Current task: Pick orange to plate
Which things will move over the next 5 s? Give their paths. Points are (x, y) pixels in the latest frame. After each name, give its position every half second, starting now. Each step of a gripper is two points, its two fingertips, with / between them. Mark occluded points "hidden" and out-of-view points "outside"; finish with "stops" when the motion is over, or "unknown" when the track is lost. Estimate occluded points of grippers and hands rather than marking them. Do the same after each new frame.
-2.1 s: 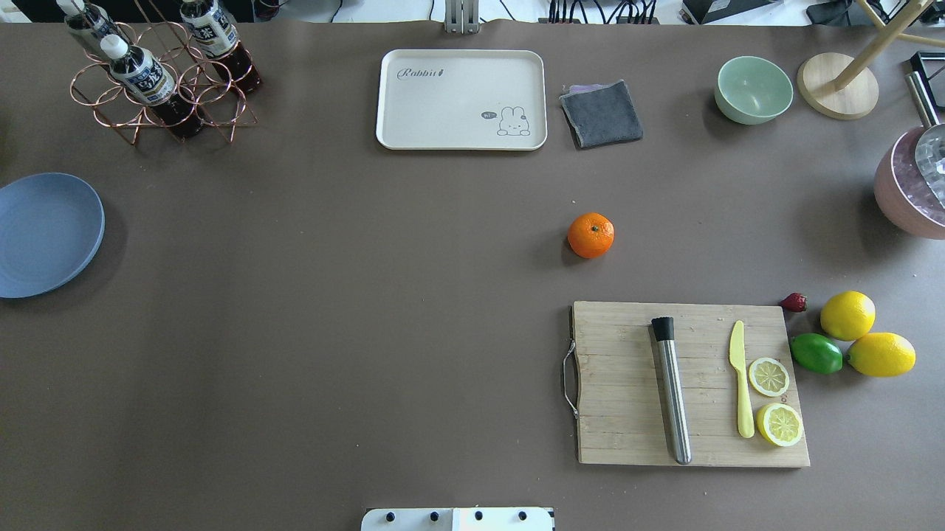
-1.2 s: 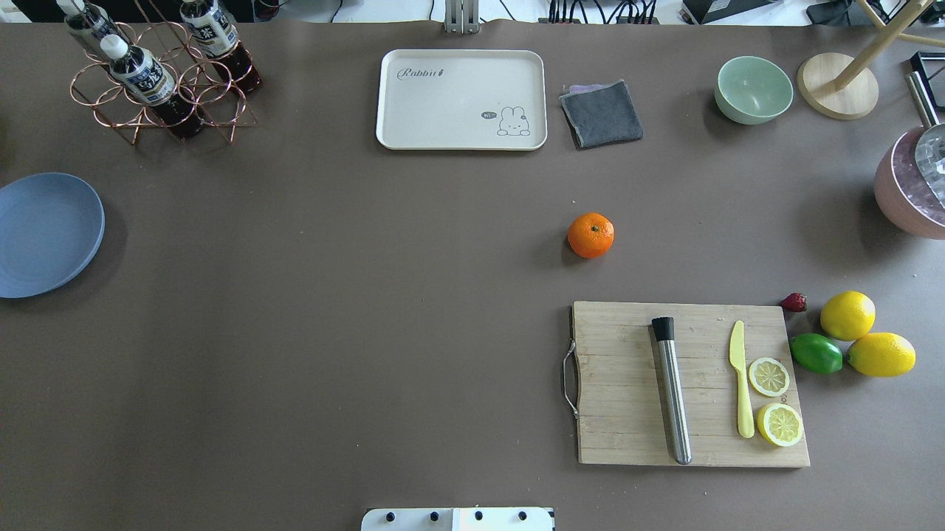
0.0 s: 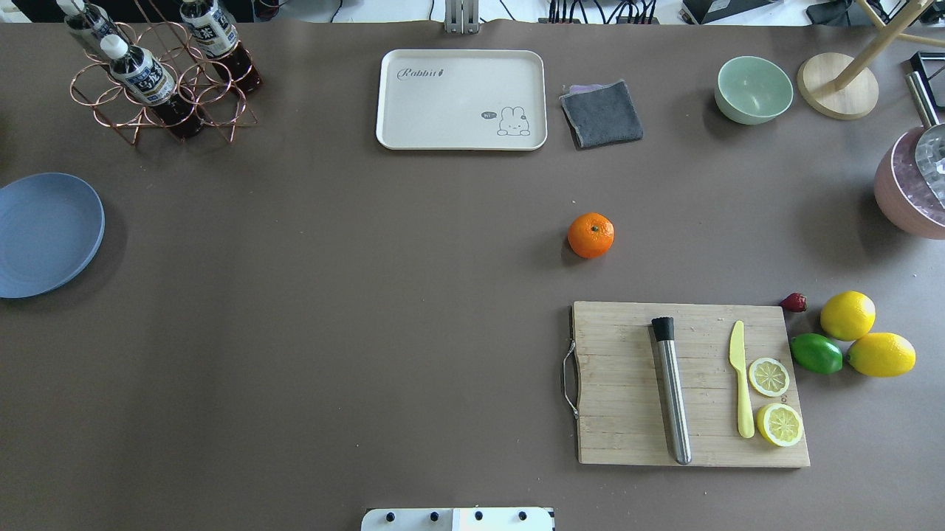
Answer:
blue plate: (33, 236) (33, 236) (33, 236) (33, 236) (33, 236) (33, 236) (33, 236) (33, 236) (39, 245) (63, 243) (163, 198)
robot's left gripper: outside outside outside outside outside outside outside outside/(6, 254) outside/(3, 254) (22, 229)/(26, 229) (101, 200)/(103, 199)
robot's right gripper: outside outside outside outside outside outside outside outside outside outside (920, 207)/outside

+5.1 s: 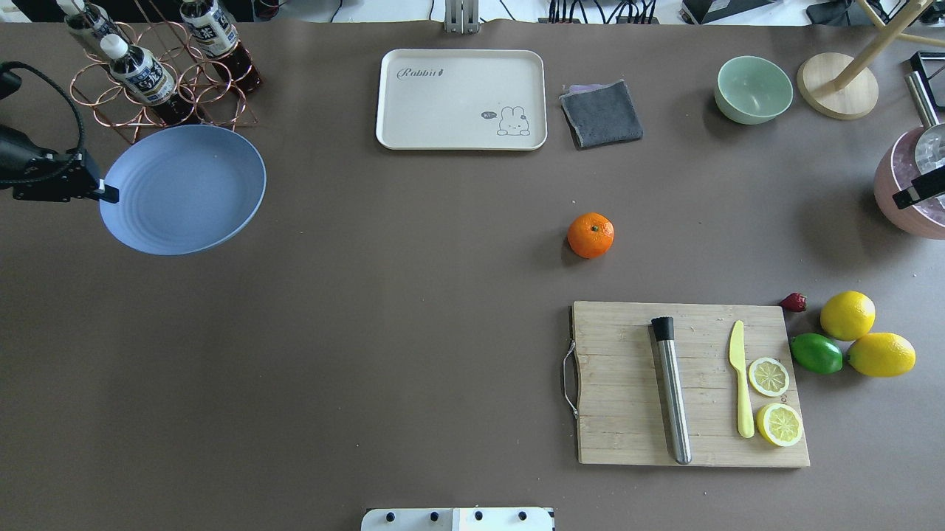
blue plate: (183, 189) (269, 195) (392, 230) (432, 277) (434, 293) (437, 298) (438, 306) (439, 304) (424, 314) (412, 322) (403, 328)
orange: (591, 236) (591, 236) (591, 236) (591, 236) (591, 236) (591, 236) (589, 236) (576, 230) (513, 254) (470, 278) (436, 300)
robot's left gripper: (123, 202)/(125, 201) (231, 214)/(234, 212) (334, 241)/(337, 239) (365, 288)/(367, 288) (368, 305)/(370, 304) (372, 308)/(374, 307) (372, 313)/(376, 311) (349, 305)/(390, 290) (283, 243)/(333, 229) (244, 215)/(294, 202) (231, 203)/(281, 191)
robot's right gripper: (897, 202)/(944, 189) (764, 195)/(817, 186) (658, 216)/(712, 209) (598, 230)/(650, 226) (567, 238)/(618, 236) (566, 237)/(612, 235) (569, 237)/(609, 236) (554, 232)/(595, 230) (492, 251)/(535, 253) (450, 264)/(494, 268) (418, 285)/(463, 290)

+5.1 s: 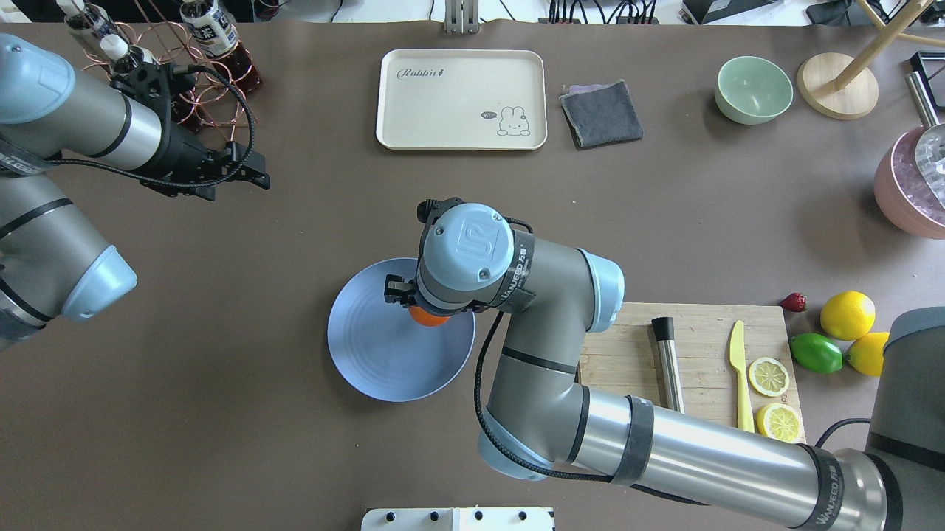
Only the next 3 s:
orange: (430, 304) (414, 321) (405, 332) stops
robot's left gripper: (221, 198)/(271, 187) (182, 185)/(232, 178) (180, 186)/(230, 179) (148, 175)/(201, 174) outside/(47, 154) outside outside
robot's right gripper: (410, 298)/(456, 302) (385, 330)/(430, 334) (377, 329)/(430, 334) (447, 272)/(506, 277) (719, 202)/(777, 195) outside outside

